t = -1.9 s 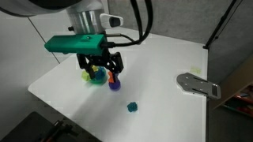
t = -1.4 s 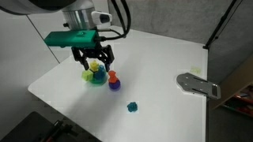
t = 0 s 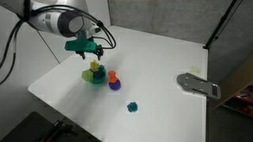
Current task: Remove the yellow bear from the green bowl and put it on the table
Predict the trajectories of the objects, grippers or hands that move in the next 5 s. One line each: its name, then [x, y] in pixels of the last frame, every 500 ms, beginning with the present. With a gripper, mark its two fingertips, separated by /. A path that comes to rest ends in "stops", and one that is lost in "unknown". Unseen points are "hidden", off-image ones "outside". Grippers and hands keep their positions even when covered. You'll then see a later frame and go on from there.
yellow bear: [95, 68] [95, 68] [96, 67] [97, 63] [99, 60] [109, 57] [122, 60] [129, 71] [137, 82] [140, 84] [140, 85]
gripper: [99, 60]/[85, 59] [98, 63]/[85, 62] [99, 65]/[88, 65] [97, 65]/[91, 65] [100, 60]/[94, 60] [112, 55]/[106, 55] [127, 58]/[122, 57] [139, 72]/[134, 70] [143, 85]/[139, 81] stops

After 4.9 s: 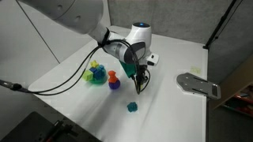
yellow bear: [141, 84] [138, 88] [138, 87] [136, 88] [134, 89] [132, 89] stops
gripper: [141, 84]/[139, 80] [139, 86]/[137, 82] [139, 88]/[137, 83] [141, 88]/[140, 83] [140, 89]/[139, 84] [140, 85]/[138, 74] [138, 75]/[134, 64] [131, 67]/[124, 58] [121, 61]/[111, 55] [108, 57]/[96, 52] [97, 50]/[82, 47]

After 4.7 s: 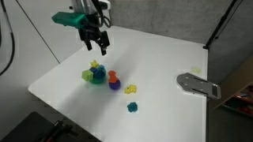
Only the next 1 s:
gripper: [104, 55]/[91, 51] [94, 48]/[78, 45] [88, 44]/[72, 40]

